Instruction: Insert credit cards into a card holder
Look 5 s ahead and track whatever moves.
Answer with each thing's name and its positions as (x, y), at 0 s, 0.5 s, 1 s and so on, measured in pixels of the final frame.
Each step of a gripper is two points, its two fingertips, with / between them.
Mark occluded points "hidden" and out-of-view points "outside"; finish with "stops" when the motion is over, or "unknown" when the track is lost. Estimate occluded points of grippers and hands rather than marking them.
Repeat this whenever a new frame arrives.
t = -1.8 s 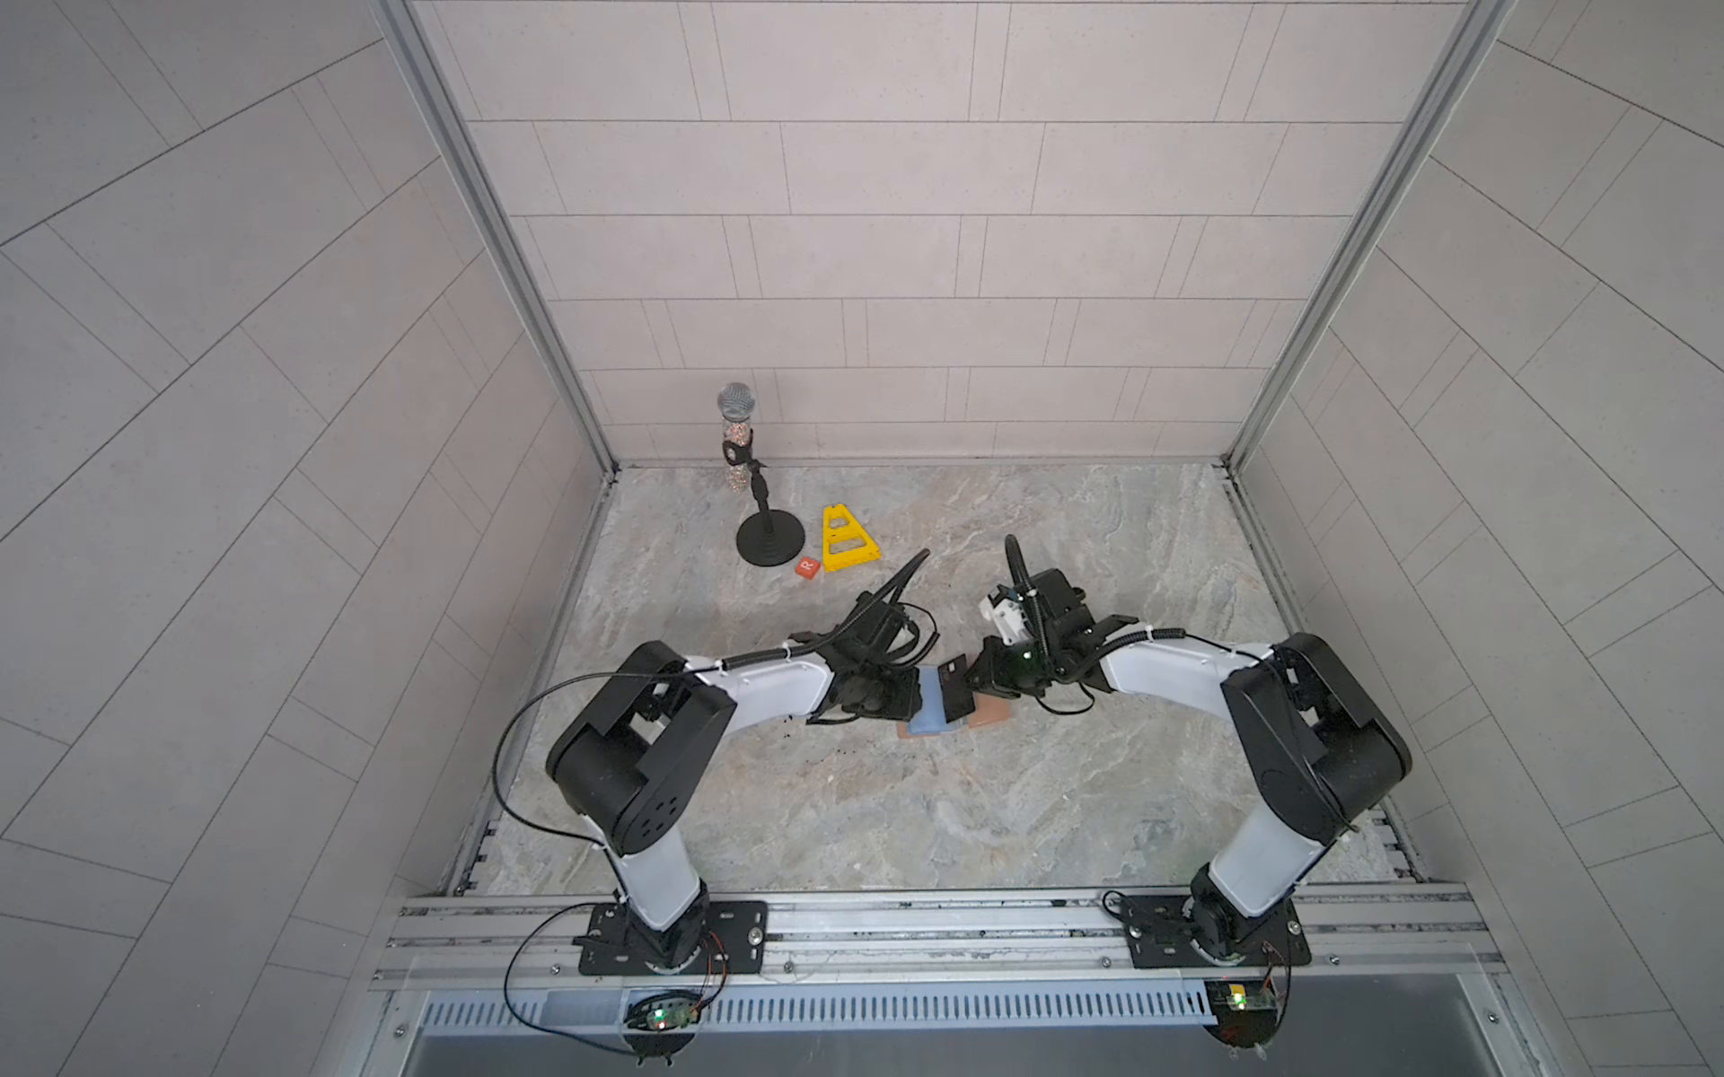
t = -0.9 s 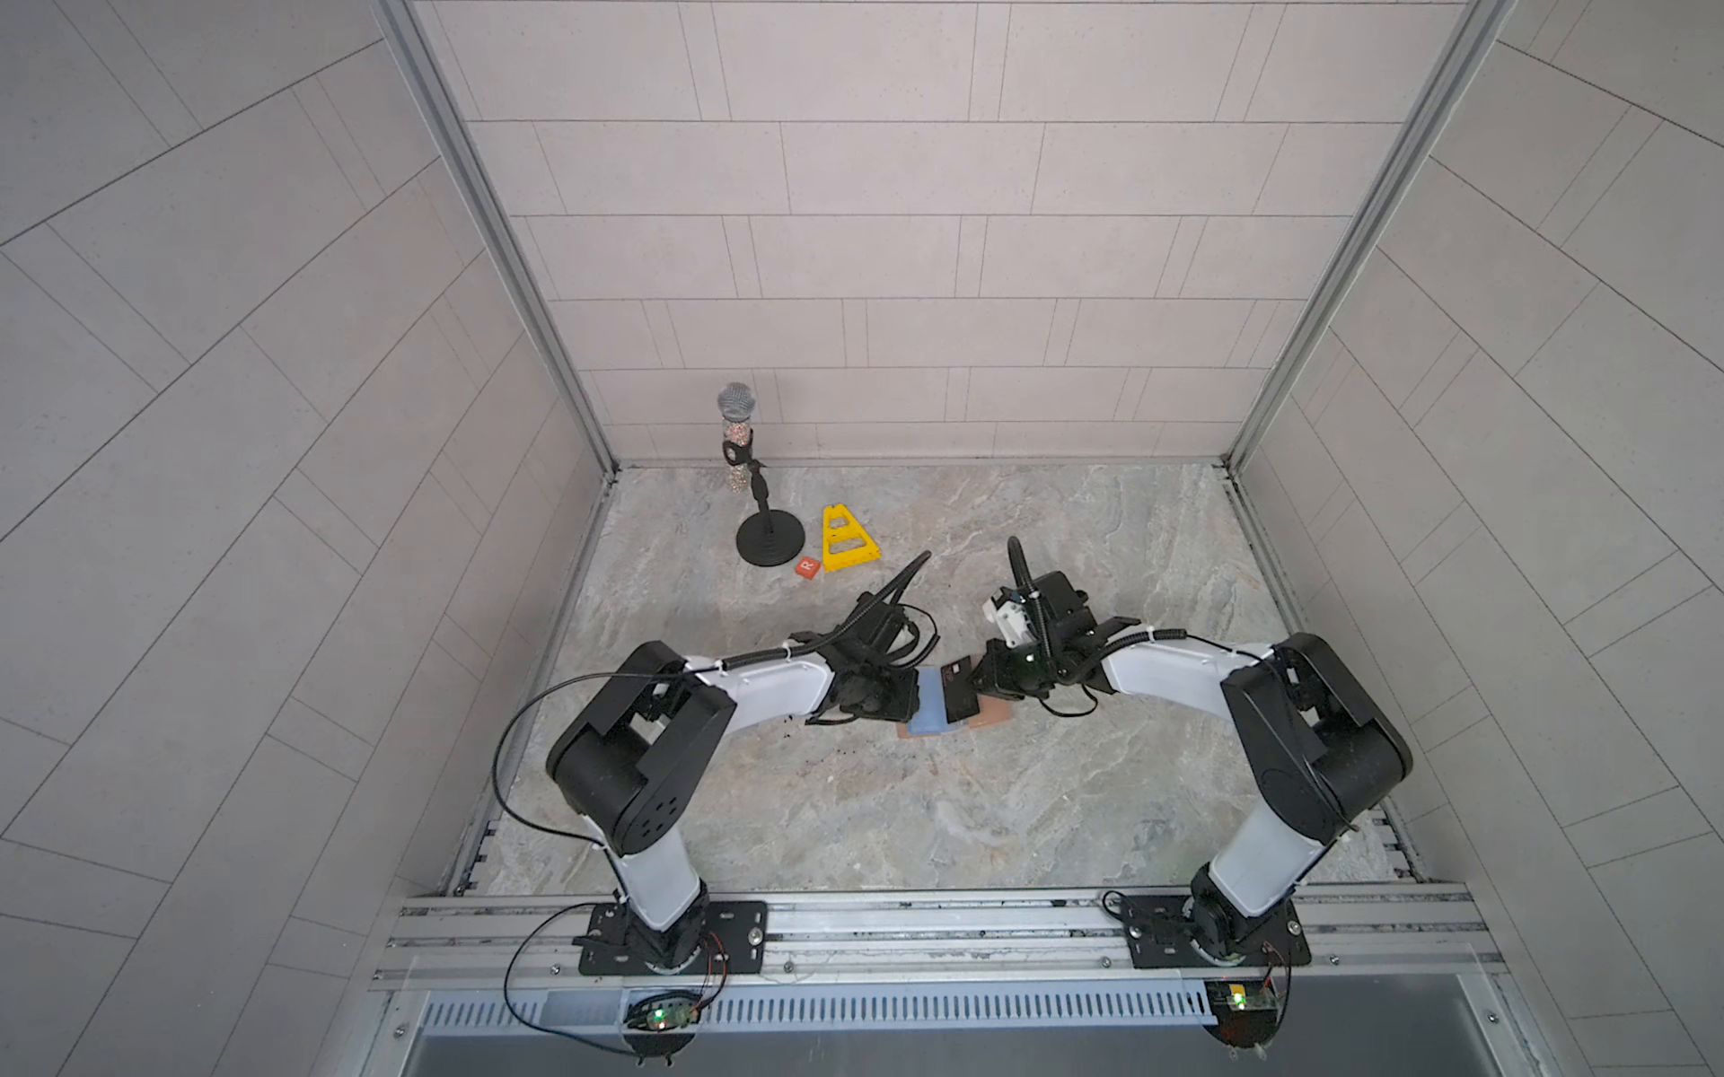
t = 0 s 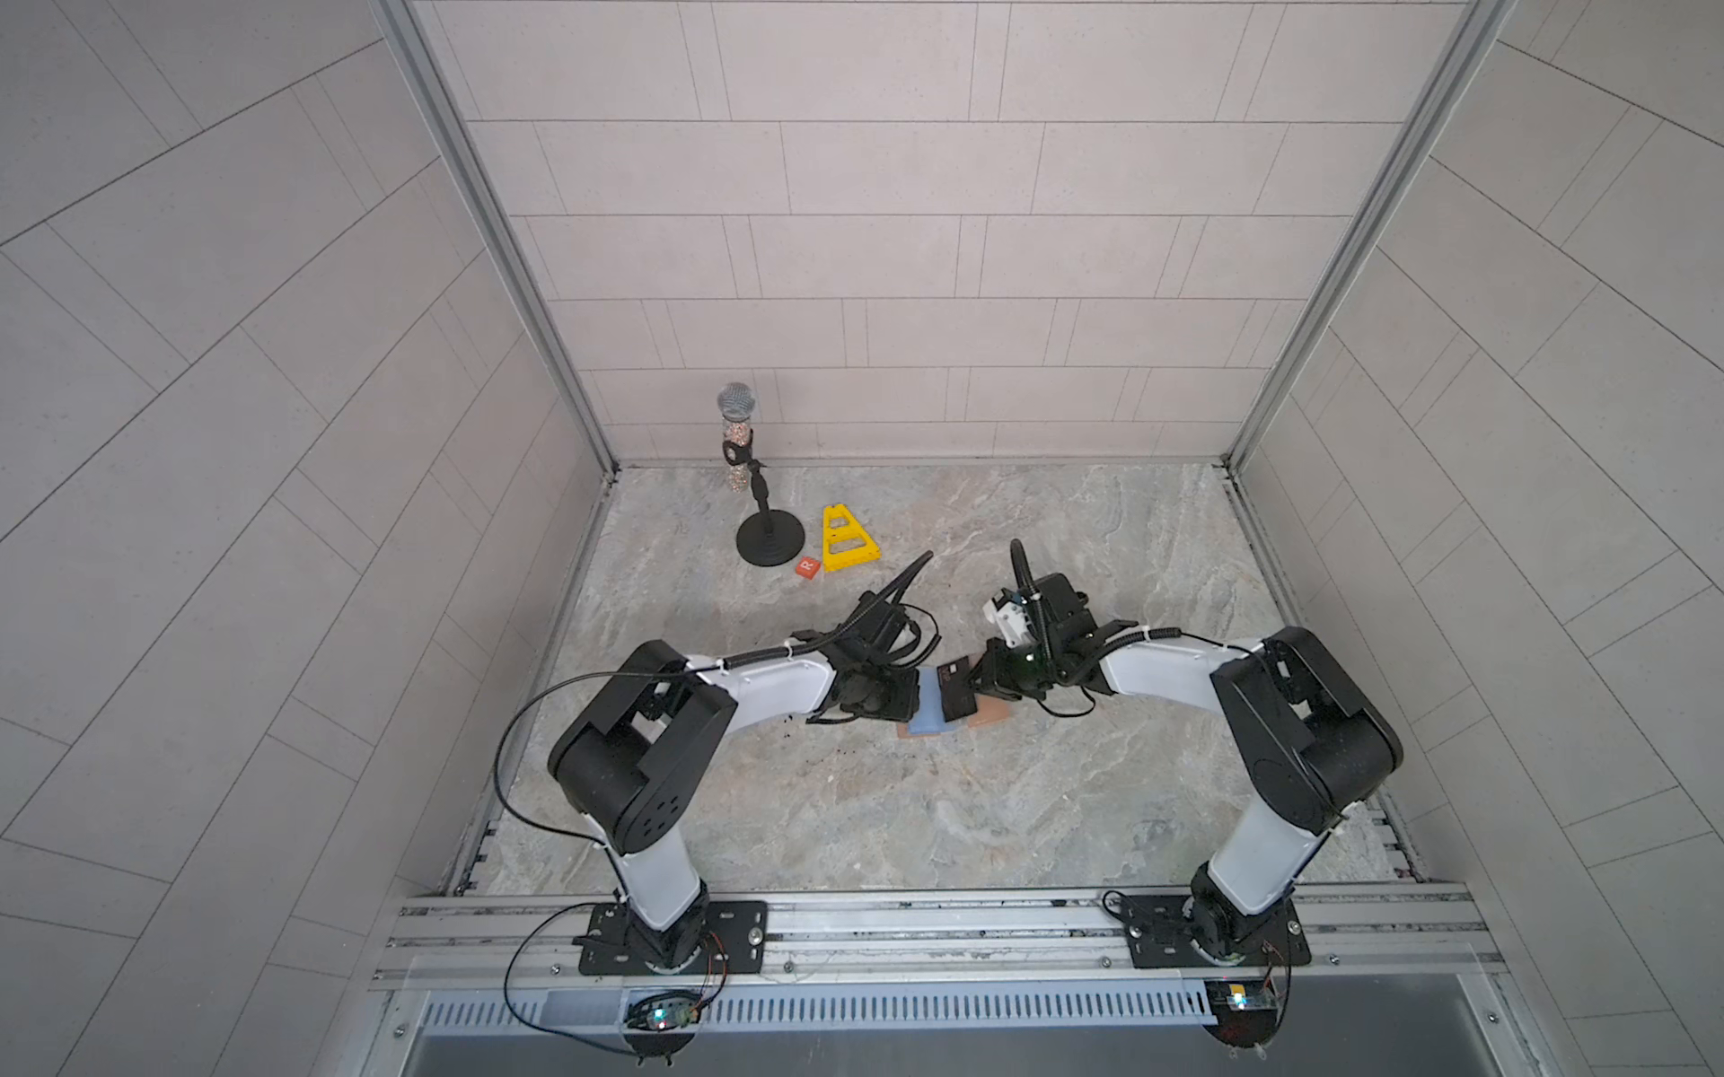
right gripper: (967, 681)/(967, 673) (967, 681)/(967, 673) (964, 681)/(964, 673) (962, 681)/(962, 673) (958, 684)/(958, 676) (954, 684)/(954, 675) (956, 684)/(956, 671) (952, 680)/(951, 666) (947, 674)/(943, 661) stops

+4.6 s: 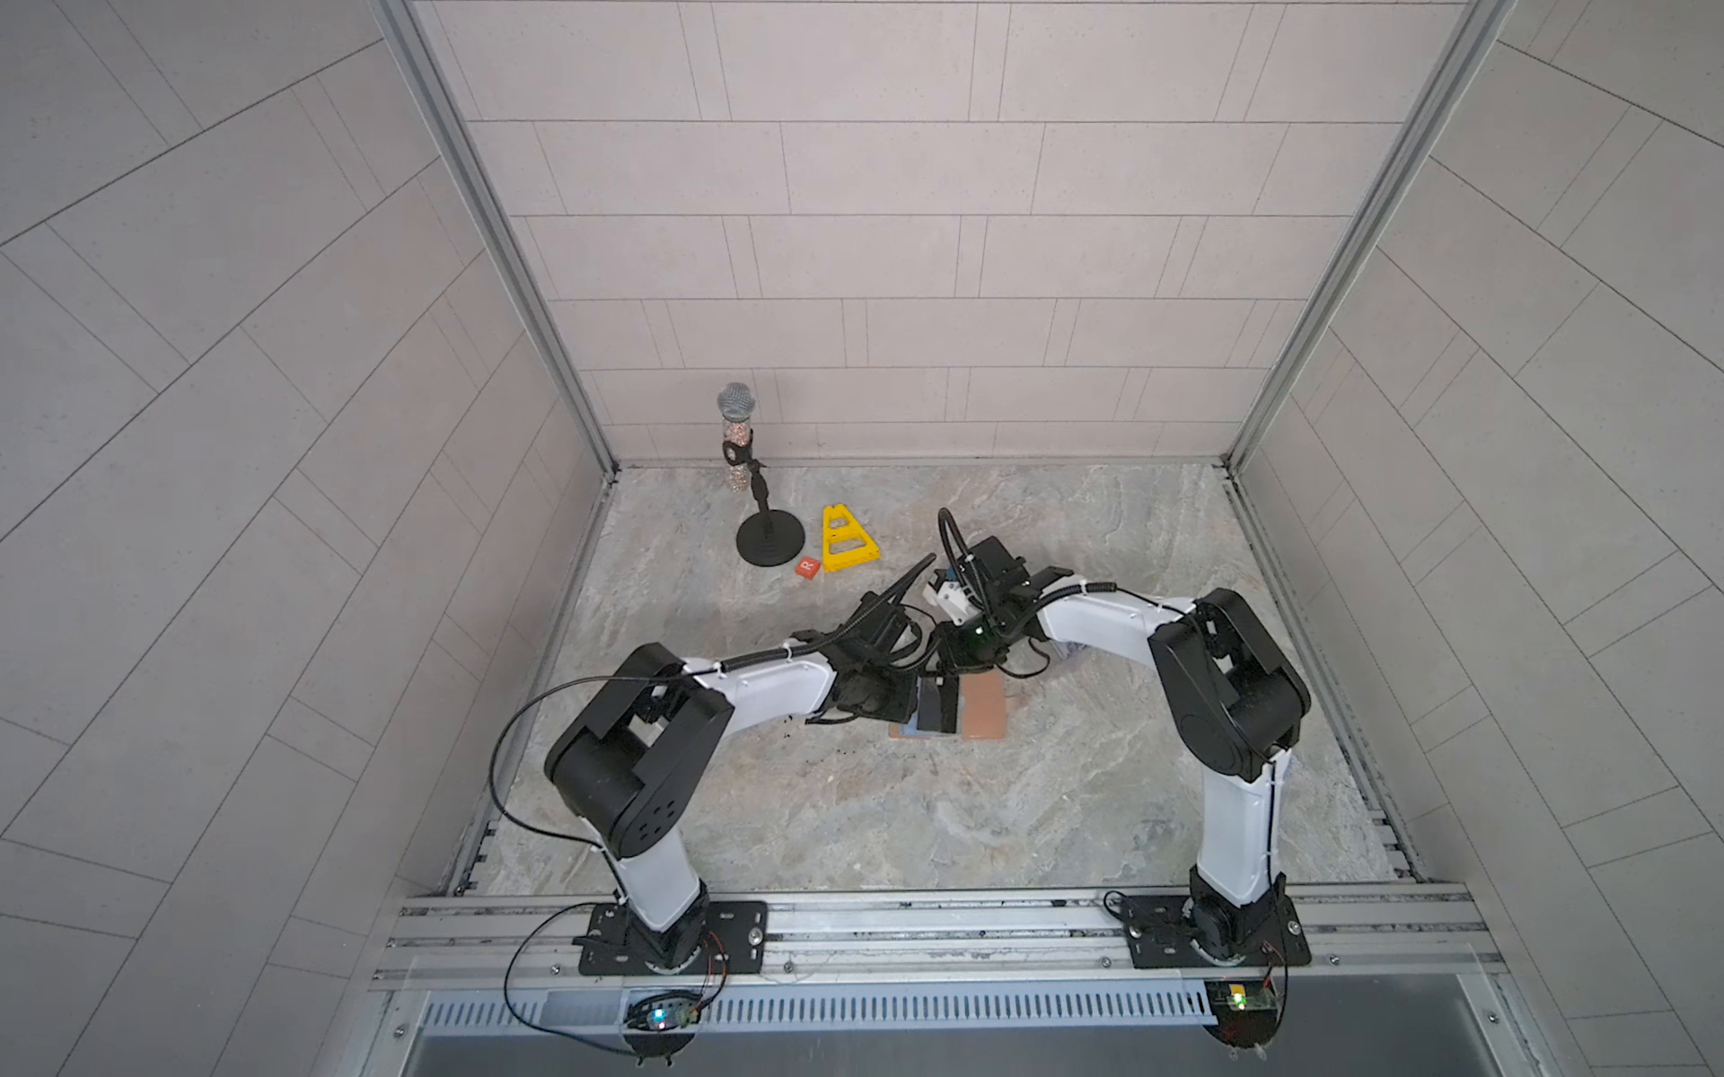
right gripper: (940, 668)/(935, 654) (936, 669)/(933, 658) (947, 687)/(946, 676) (944, 700)/(944, 689) (931, 703)/(931, 692) (935, 702)/(935, 691) (956, 701)/(955, 691) (950, 707)/(948, 696) (944, 708)/(942, 697) stops

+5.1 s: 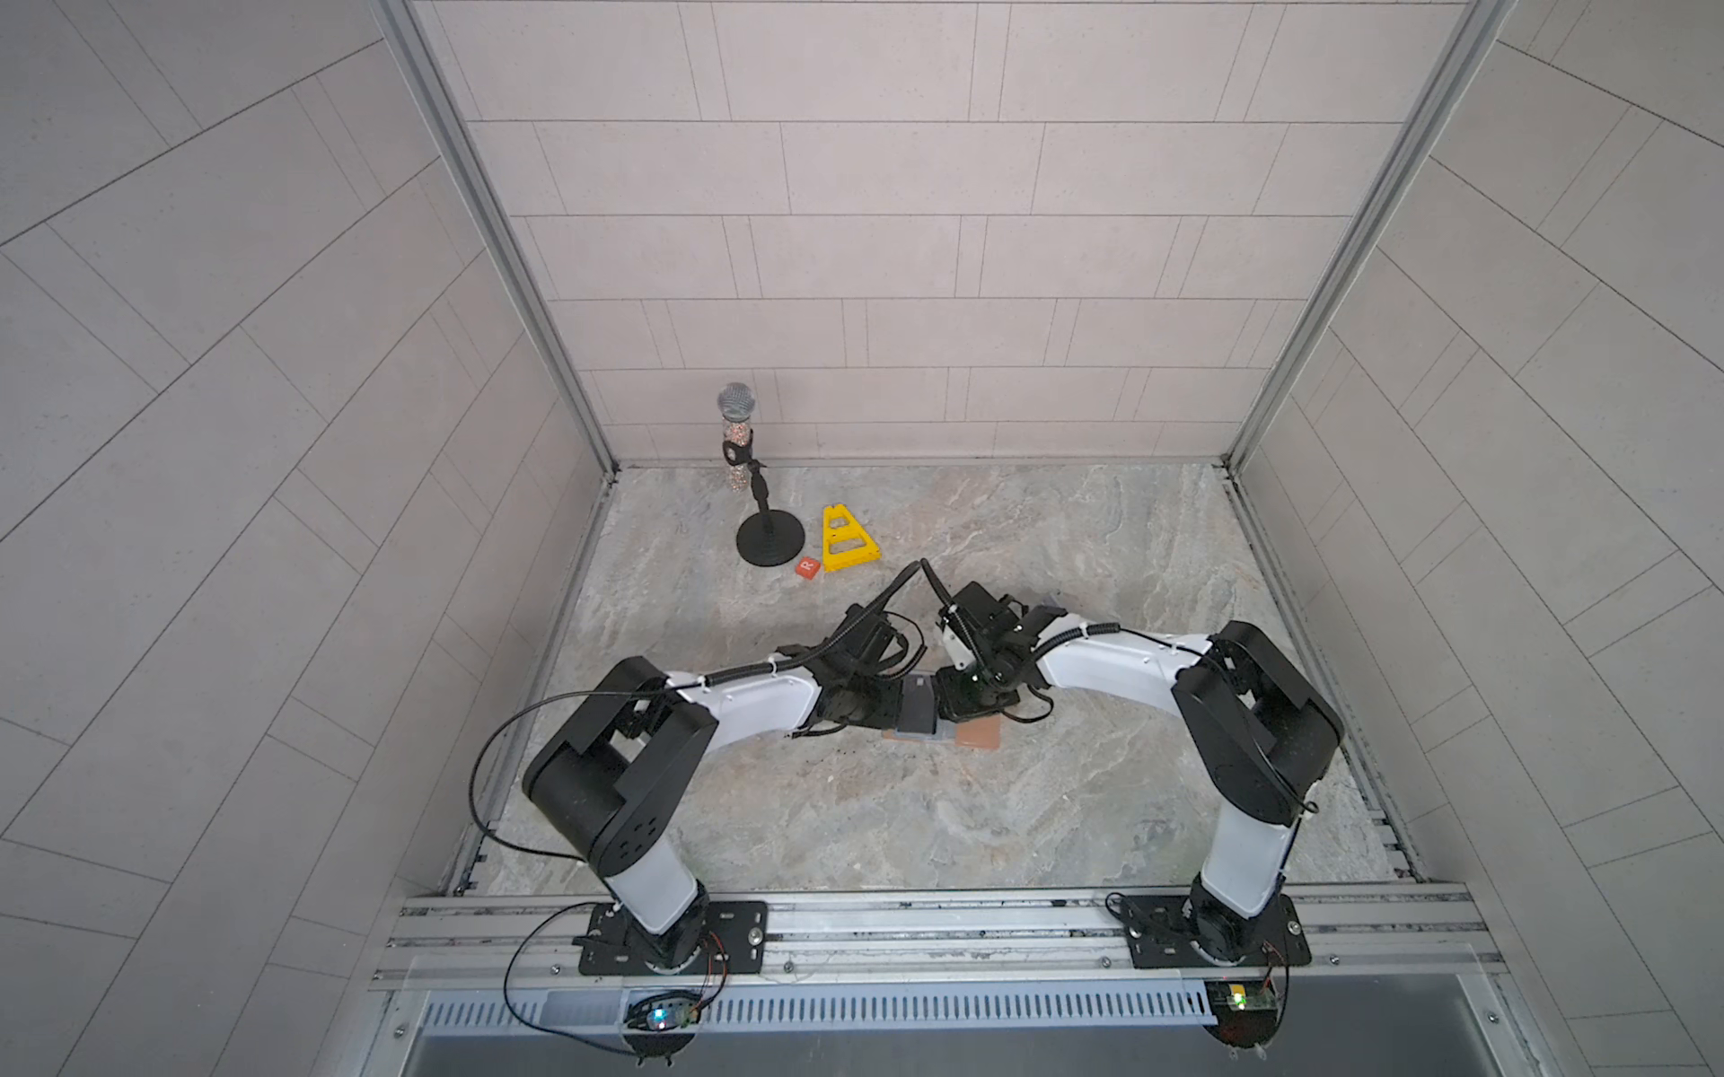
black credit card: (919, 703) (919, 703) (919, 703) (919, 703) (919, 703) (922, 702) (930, 698) (944, 697) (970, 705) stops
left gripper: (900, 716)/(900, 705) (898, 717)/(898, 706) (889, 722)/(889, 711) (892, 722)/(892, 712) (895, 727)/(895, 716) (901, 726)/(901, 716) (919, 720)/(919, 709) (952, 709)/(955, 699) (979, 701)/(982, 693) (948, 696)/(951, 686) (913, 698)/(916, 687)
right gripper: (937, 714)/(935, 703) (946, 710)/(944, 699) (937, 705)/(935, 695) (937, 708)/(935, 697) (937, 708)/(935, 697) (939, 707)/(936, 696) (966, 693)/(963, 682) (1011, 672)/(1009, 661) (1026, 668)/(1024, 657) (1031, 666)/(1028, 655) (1051, 644)/(1045, 631)

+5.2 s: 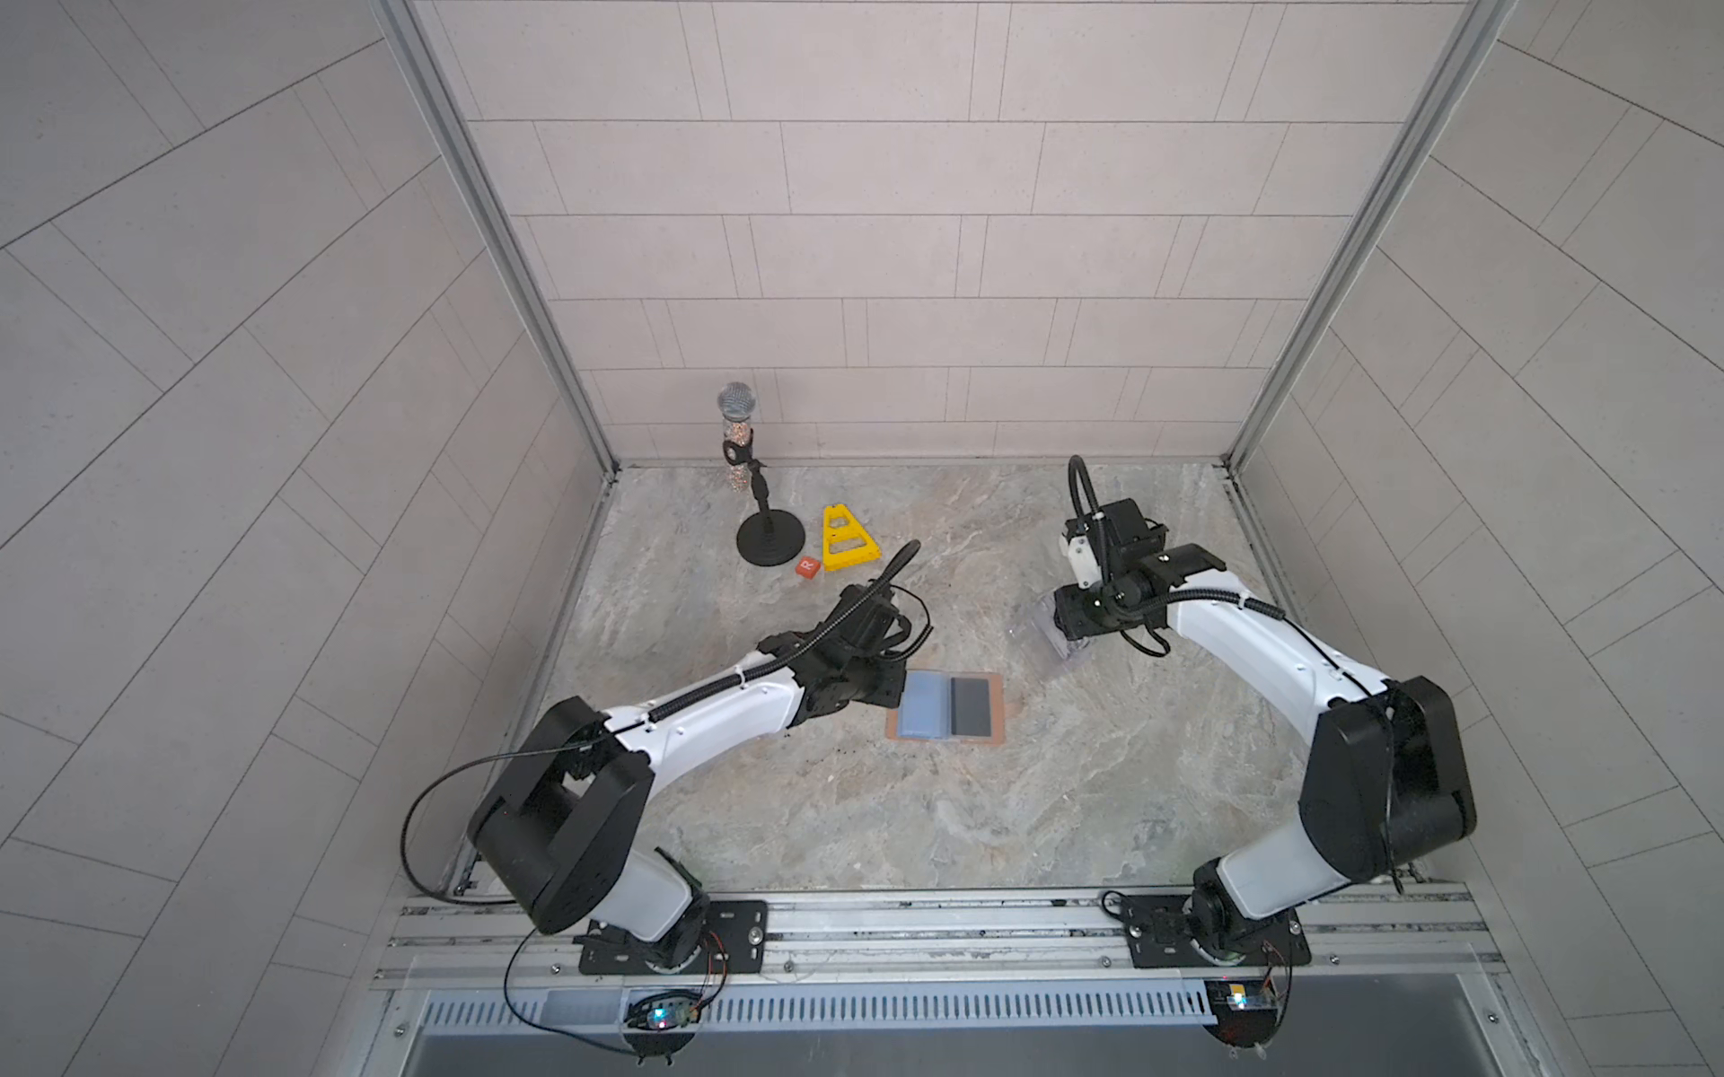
left gripper: (900, 700)/(902, 689) (913, 696)/(916, 685) (983, 639)/(983, 628) (1023, 623)/(1023, 612) (1036, 627)/(1034, 617) stops

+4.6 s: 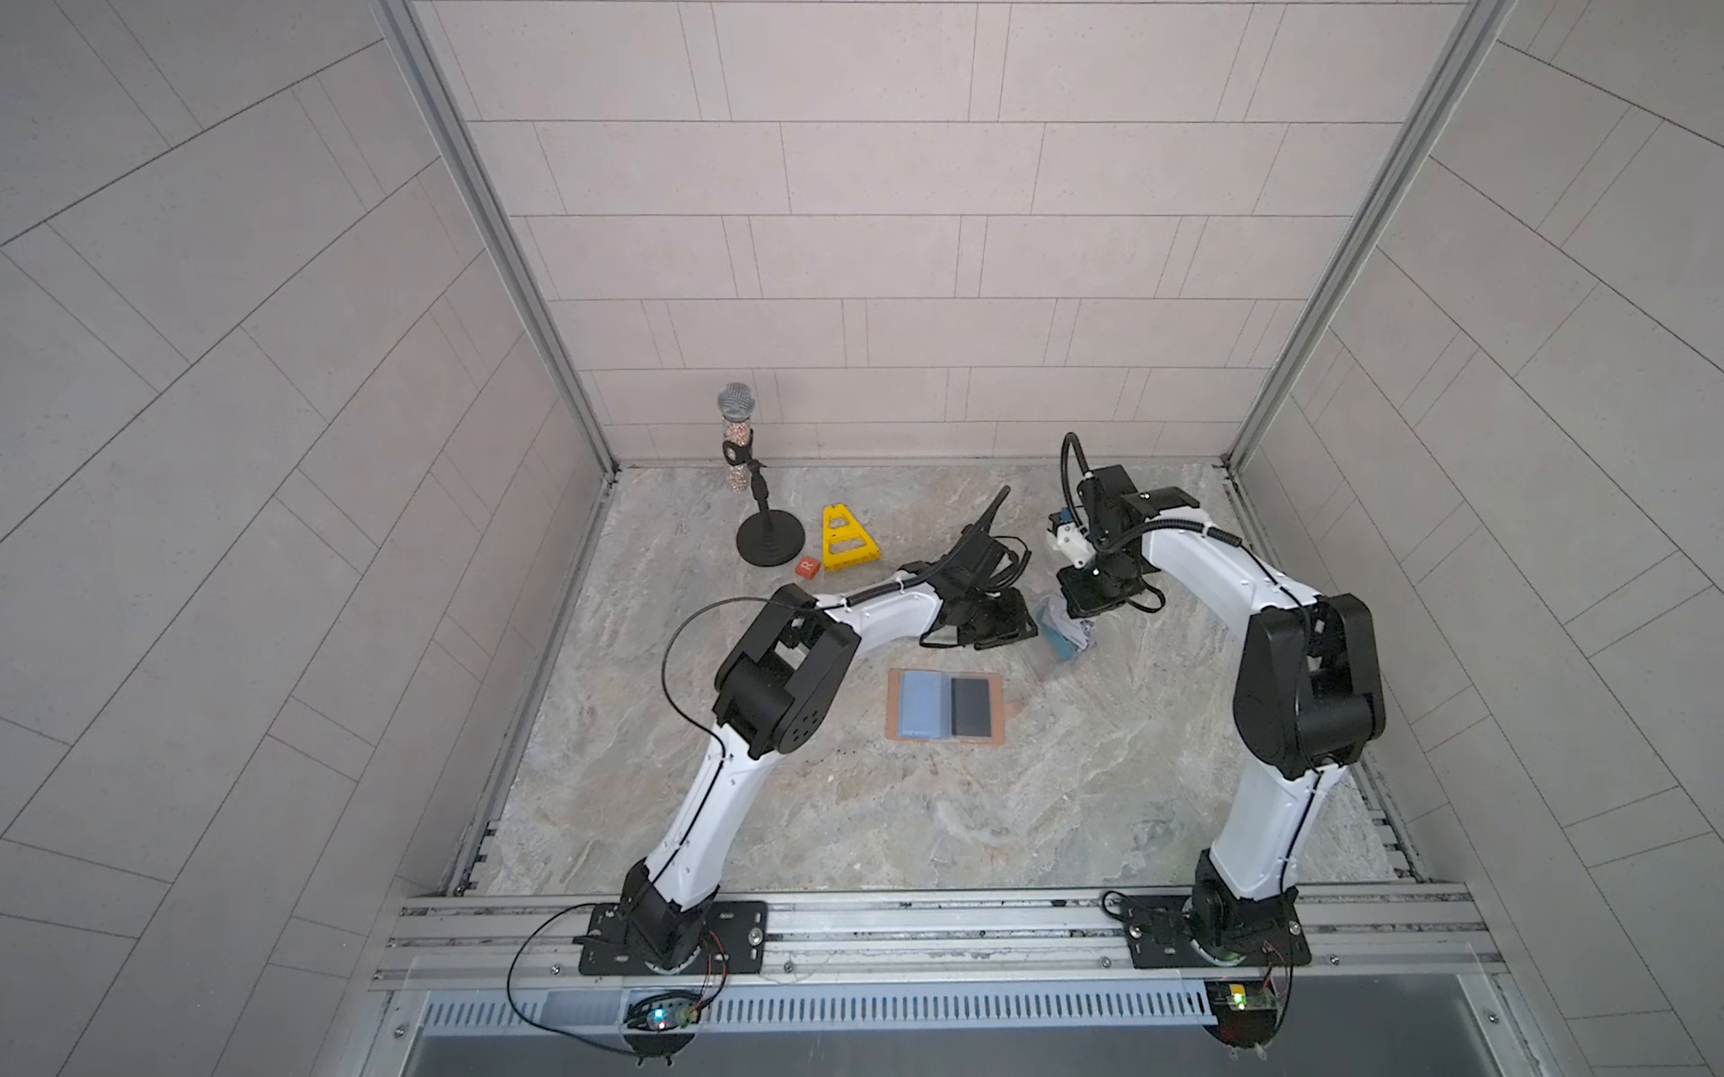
white patterned credit card: (1064, 619) (1069, 614) (1068, 593) (1023, 571) (975, 550) (957, 543) (942, 572) (924, 618) (915, 680) (924, 698) (924, 700)
left gripper: (1037, 635)/(1034, 625) (1037, 635)/(1034, 625) (1012, 610)/(1011, 600) (971, 588)/(971, 577) (953, 566)/(953, 555) (954, 554)/(952, 547) (941, 579)/(940, 574) (921, 624)/(921, 619) (915, 682)/(915, 677) (925, 698)/(925, 693) (930, 700)/(930, 694)
right gripper: (1072, 617)/(1067, 611) (1077, 611)/(1072, 606) (1074, 590)/(1070, 585) (1029, 572)/(1027, 567) (982, 554)/(982, 549) (965, 547)/(965, 541) (971, 575)/(971, 567) (986, 621)/(986, 611) (981, 691)/(980, 683) (992, 711)/(990, 703) (997, 714)/(995, 706)

